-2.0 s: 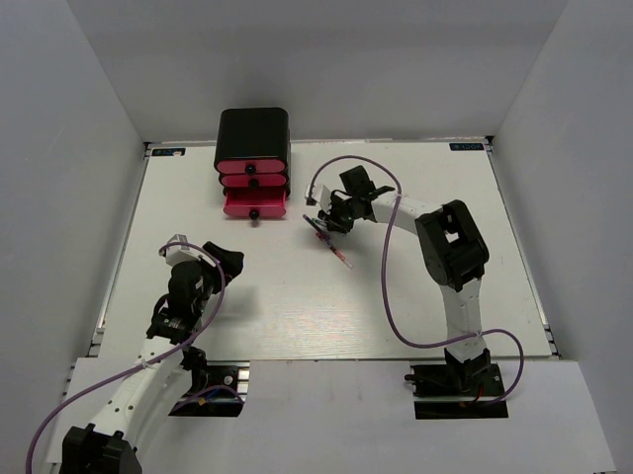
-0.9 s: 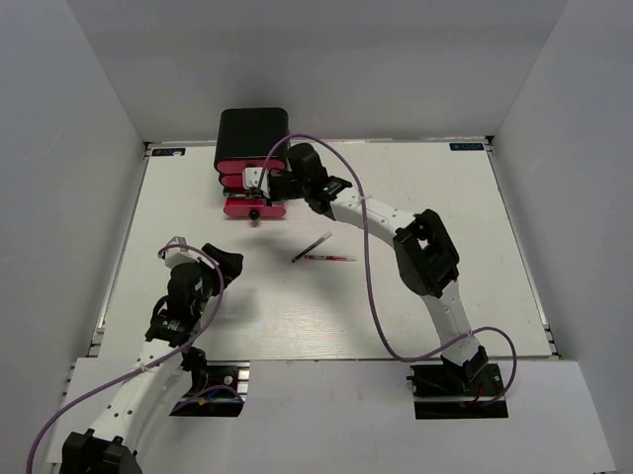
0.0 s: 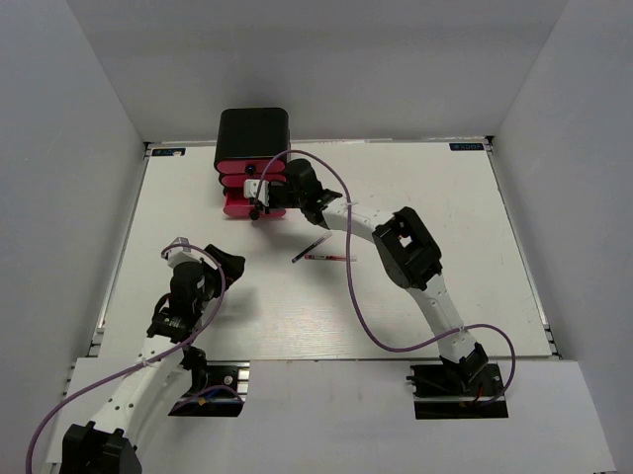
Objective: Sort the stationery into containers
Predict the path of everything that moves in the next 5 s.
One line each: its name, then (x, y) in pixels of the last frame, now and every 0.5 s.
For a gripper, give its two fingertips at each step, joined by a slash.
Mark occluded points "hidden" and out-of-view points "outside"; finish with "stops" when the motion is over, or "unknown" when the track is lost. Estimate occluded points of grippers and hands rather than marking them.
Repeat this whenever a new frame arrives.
purple pen: (312, 247) (312, 247) (311, 247) (309, 246) (307, 244) (306, 243) (306, 245) (301, 232) (274, 188) (259, 189) (253, 194)
robot's right gripper: (251, 201)/(251, 193) (296, 216)/(293, 207) (320, 256)/(315, 246) (318, 253)/(313, 244) (311, 251)/(306, 243) (303, 246)/(297, 236) (305, 251)/(303, 248) (302, 245)/(302, 245) (268, 185)/(268, 185) (249, 186)/(249, 186) (252, 196)/(253, 185)

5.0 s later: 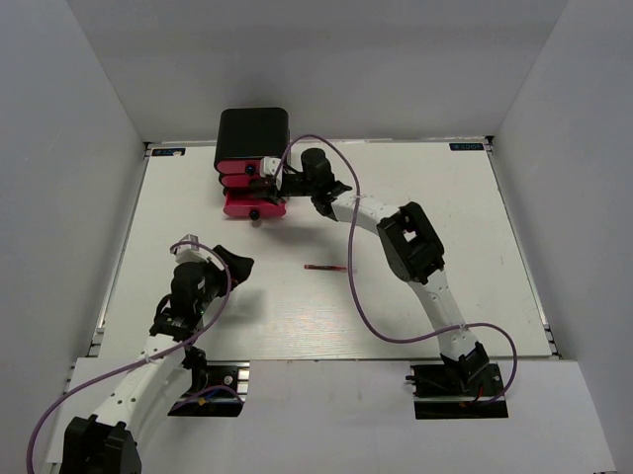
red pen: (329, 268) (329, 268) (329, 268) (328, 265) (283, 206) (253, 190) (253, 196) (253, 199) hidden hidden hidden
robot's left gripper: (230, 273)/(251, 260) (230, 267)/(251, 255) (234, 266)/(255, 255) (239, 261)/(261, 253) (238, 263)/(259, 254) (238, 267)/(259, 258) (238, 270)/(259, 260) (238, 264)/(260, 254) (251, 235)/(260, 228) (246, 230)/(254, 221) (245, 224)/(254, 211)
robot's right gripper: (251, 195)/(252, 184) (293, 206)/(293, 193) (337, 277)/(336, 262) (335, 265)/(335, 264) (294, 209)/(294, 209) (258, 189)/(258, 189) (257, 196)/(259, 188) (272, 199)/(272, 199) (333, 213)/(333, 213) (346, 210)/(346, 210) (353, 208)/(353, 208)

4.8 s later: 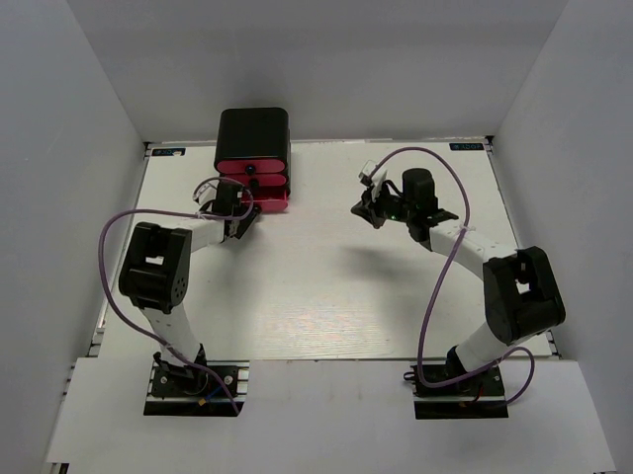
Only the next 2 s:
robot's left gripper: (245, 226)/(253, 216) (246, 221)/(256, 206) (246, 218)/(257, 201) (243, 236)/(252, 221) (223, 258)/(245, 240)
robot's right gripper: (352, 209)/(352, 209) (355, 209)/(355, 209) (356, 209)/(356, 209) (356, 213)/(358, 209) (353, 230)/(368, 208)

